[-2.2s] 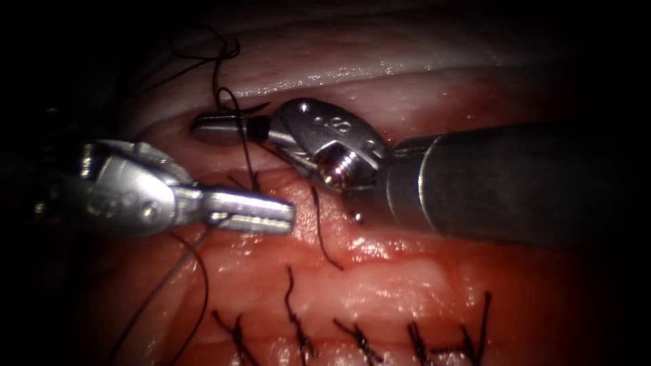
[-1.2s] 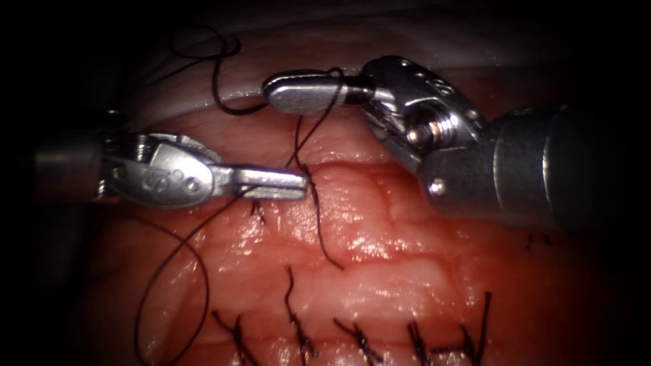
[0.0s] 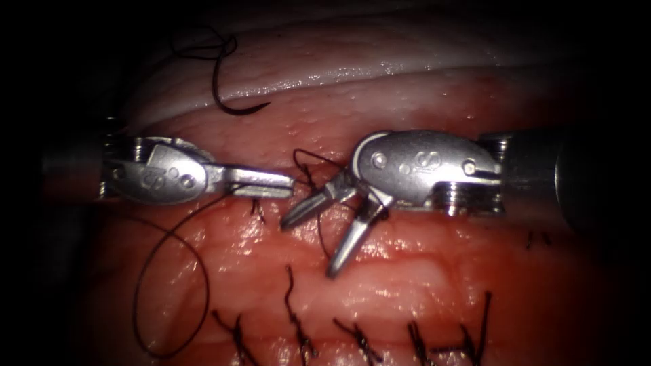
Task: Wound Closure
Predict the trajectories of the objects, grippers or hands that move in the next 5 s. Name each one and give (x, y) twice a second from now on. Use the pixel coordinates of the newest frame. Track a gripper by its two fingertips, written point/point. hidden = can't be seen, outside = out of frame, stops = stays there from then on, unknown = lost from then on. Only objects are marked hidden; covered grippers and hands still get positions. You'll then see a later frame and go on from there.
long black suture thread: (193, 208) (196, 213) (196, 217) (196, 224) (185, 229) (187, 234) (188, 234) (190, 234) (192, 225) (197, 203) (192, 184)
short black suture tail: (324, 246) (324, 246) (323, 244) (317, 217) (296, 160) (307, 140) (302, 135) (296, 129) (293, 126) stops
left gripper: (294, 181)/(292, 193) (288, 184)/(287, 197) (288, 193)/(286, 207) (289, 246)/(287, 259) (298, 359)/(294, 365) outside outside outside outside (368, 157)/(361, 178) (322, 96)/(317, 114)
right gripper: (283, 226)/(332, 276) (299, 252)/(352, 297) (304, 256)/(314, 266) (294, 229)/(303, 239) (292, 150)/(300, 164) (287, 133)/(296, 145) (280, 112)/(292, 142) (274, 92)/(287, 138) (276, 102)/(287, 147) (292, 159)/(294, 174) (258, 190)/(258, 203)

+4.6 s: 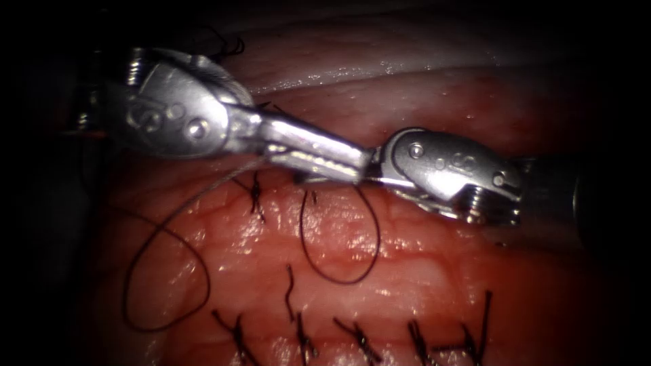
long black suture thread: (198, 198) (190, 180) (194, 206) (193, 217) (191, 217) (190, 216) (182, 207) (184, 175) (189, 137) (192, 135) (195, 135)
short black suture tail: (293, 125) (293, 125) (293, 125) (293, 125) (293, 125) (293, 125) (292, 127) (298, 161) (305, 201) (309, 196) (320, 210)
left gripper: (368, 157)/(361, 178) (310, 81)/(306, 99) (278, 154)/(276, 167) (306, 212)/(304, 227) (296, 206)/(294, 221) (293, 207)/(292, 221) (276, 185)/(274, 198) (273, 100)/(271, 109) (275, 0)/(273, 4) outside outside
right gripper: (295, 171)/(295, 180) (249, 195)/(249, 208) (257, 161)/(255, 171) (267, 134)/(258, 149) (291, 105)/(260, 139) (285, 97)/(256, 126) (279, 106)/(266, 120) (289, 144)/(280, 156) (303, 189)/(295, 202) (308, 184)/(298, 198) (310, 199)/(302, 211)

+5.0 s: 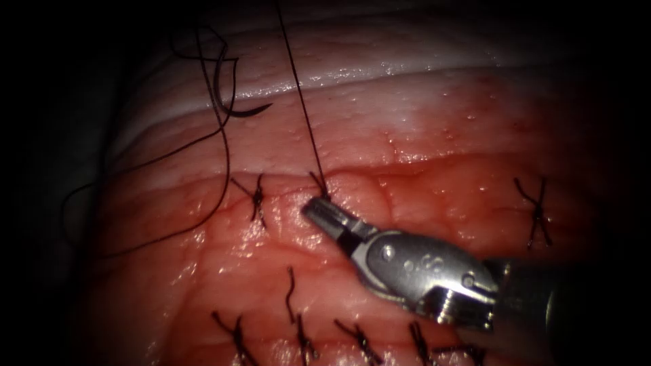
long black suture thread: (195, 135) (194, 135) (189, 137) (179, 144) (175, 148) (171, 151) (169, 154) (169, 156) (168, 158) (174, 187) (181, 223)
short black suture tail: (320, 210) (322, 219) (324, 208) (327, 203) (326, 198) (325, 192) stops
right gripper: (310, 199)/(302, 211) (297, 212)/(290, 227) (337, 201)/(303, 273) (370, 161)/(335, 225) (336, 148)/(307, 211) (302, 135)/(279, 198) (279, 131)/(262, 182) (265, 133)/(253, 166) (250, 135)/(244, 150) (339, 111)/(329, 138) (453, 81)/(437, 127)

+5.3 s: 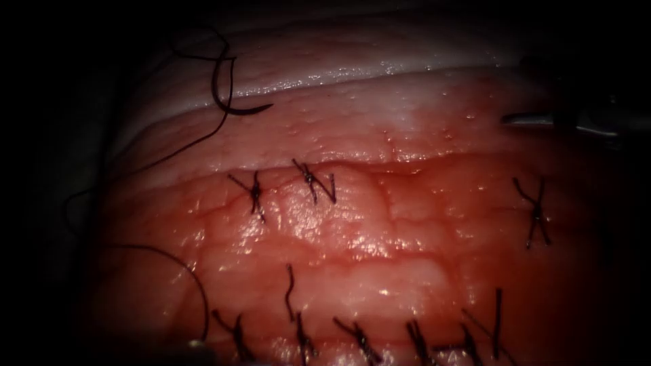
long black suture thread: (185, 244) (215, 255) (218, 253) (213, 251) stops
short black suture tail: (329, 190) (329, 190) (329, 190) (329, 190) (329, 190) (329, 190) (324, 175) (307, 160) (297, 151) stops
left gripper: outside (308, 167)/(309, 319) (302, 182)/(311, 290) (266, 169)/(257, 286) (318, 156)/(332, 232) (337, 165)/(355, 215) (334, 164)/(340, 182) (316, 152)/(318, 163) (306, 143)/(308, 156) stops
right gripper: (522, 63)/(501, 120) (494, 80)/(474, 139) (477, 88)/(457, 150) (477, 90)/(458, 153) (451, 115)/(430, 180) (439, 125)/(417, 191) (414, 142)/(393, 208) (350, 142)/(329, 207) (293, 136)/(272, 200) (264, 126)/(241, 187) (253, 145)/(242, 167)

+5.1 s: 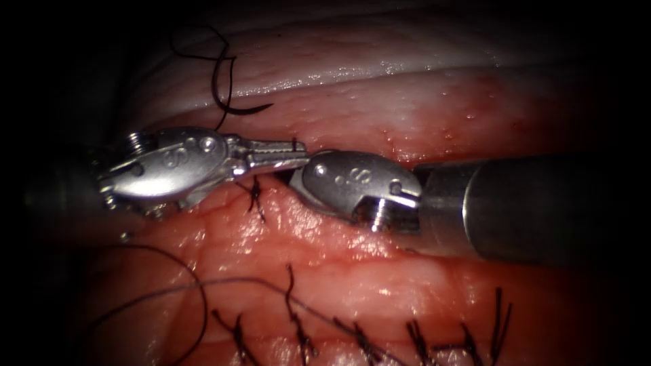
curved suture needle: (230, 94) (230, 94) (230, 94) (230, 94) (230, 94) (230, 94) (230, 94) (230, 94) (230, 89) (231, 77) (281, 105)
long black suture thread: (213, 251) (213, 251) (213, 259) (213, 261) (213, 261) (213, 261) (213, 261) (213, 261) (212, 261) (211, 260) (230, 258)
short black suture tail: (297, 154) (300, 208) (368, 273) (365, 290) (340, 294) (324, 296) stops
left gripper: (305, 146)/(307, 161) (312, 201)/(313, 214) (378, 266)/(379, 279) (379, 246)/(378, 289) (360, 205)/(356, 284) (326, 158)/(326, 259) (275, 91)/(289, 180) (256, 57)/(270, 118) (266, 82)/(271, 123) (273, 86)/(276, 102) (321, 137)/(321, 155)
right gripper: (251, 150)/(244, 163) (360, 134)/(342, 186) (427, 133)/(408, 191) (434, 134)/(414, 193) (429, 135)/(408, 195) (425, 139)/(404, 199) (425, 145)/(403, 205) (426, 146)/(404, 206) (426, 145)/(404, 206) (426, 142)/(404, 203) (412, 136)/(399, 184)

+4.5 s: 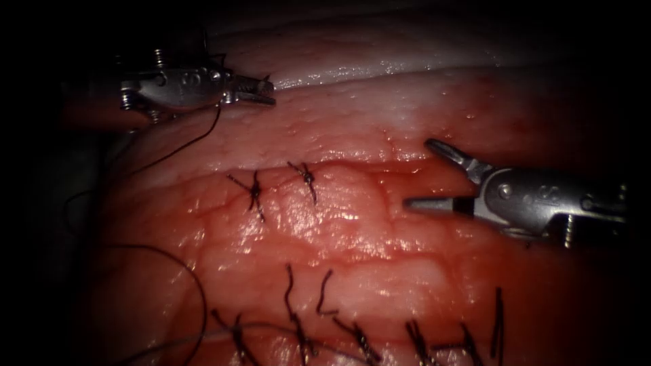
curved suture needle: (231, 77) (281, 105) (332, 133) (354, 158) (358, 169) (362, 180) (363, 186) (364, 188) stops
long black suture thread: (211, 260) (230, 258) (250, 255) (259, 257) stops
left gripper: (273, 86)/(276, 102) (321, 137)/(321, 155) (368, 187)/(366, 209) (389, 221)/(387, 245) (392, 232)/(389, 255) (395, 243)/(392, 265) (397, 246)/(393, 268) (399, 248)/(395, 270) (402, 252)/(397, 275) (402, 220)/(384, 303) (401, 195)/(373, 324)
right gripper: (426, 142)/(404, 203) (412, 136)/(399, 184) (398, 129)/(394, 165) (376, 126)/(373, 153) (377, 113)/(373, 142) (377, 99)/(372, 130) (368, 105)/(360, 141) (354, 123)/(345, 158) (340, 142)/(334, 168) (337, 145)/(333, 162) (337, 144)/(334, 157)

